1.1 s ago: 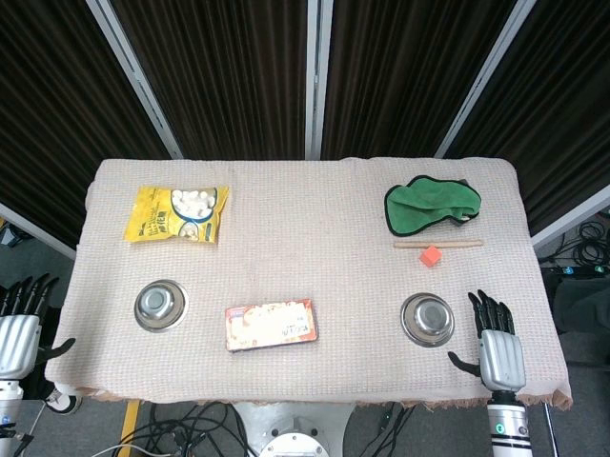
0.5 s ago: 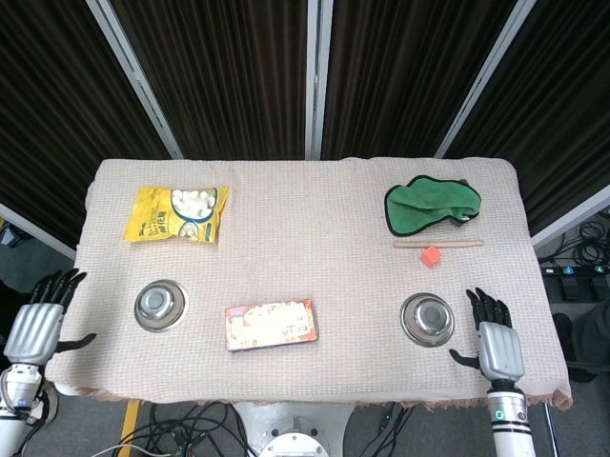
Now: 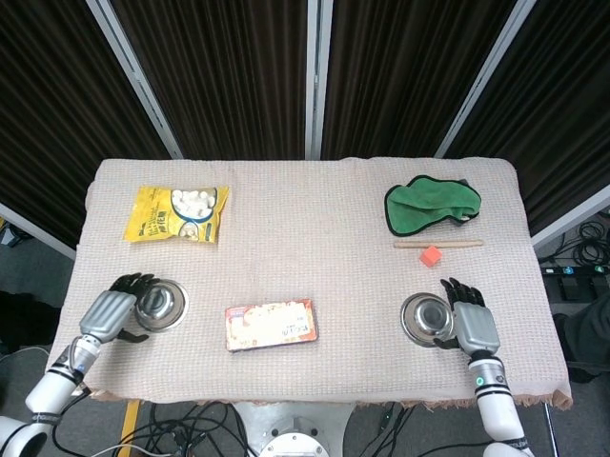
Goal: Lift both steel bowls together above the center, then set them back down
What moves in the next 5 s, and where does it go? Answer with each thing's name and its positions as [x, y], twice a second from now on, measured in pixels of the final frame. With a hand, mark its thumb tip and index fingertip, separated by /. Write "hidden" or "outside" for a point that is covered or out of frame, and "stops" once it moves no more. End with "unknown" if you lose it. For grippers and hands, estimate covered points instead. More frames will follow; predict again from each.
steel bowl: [161, 306] [161, 306] [161, 306] [154, 281] [164, 250] [205, 259] [223, 264] [228, 264] [216, 258] [183, 264] [136, 282]
steel bowl: [427, 319] [427, 319] [427, 319] [425, 293] [383, 258] [291, 257] [249, 267] [255, 258] [266, 252] [309, 260] [396, 290]
left robot hand: [148, 337]/[159, 280] [160, 336]/[174, 285] [165, 333]/[176, 289] [165, 306]/[163, 258] [184, 280]/[168, 220] [220, 293]/[209, 227] [234, 298]/[229, 231] [239, 300]/[234, 230] [231, 293]/[221, 226] [195, 296]/[186, 235] [143, 308]/[141, 255]
right robot hand: [435, 341]/[441, 280] [425, 347]/[425, 288] [420, 342]/[420, 288] [413, 315]/[422, 268] [368, 282]/[386, 232] [287, 282]/[293, 230] [249, 294]/[244, 238] [258, 283]/[252, 227] [271, 278]/[267, 222] [307, 288]/[309, 233] [387, 317]/[397, 264]

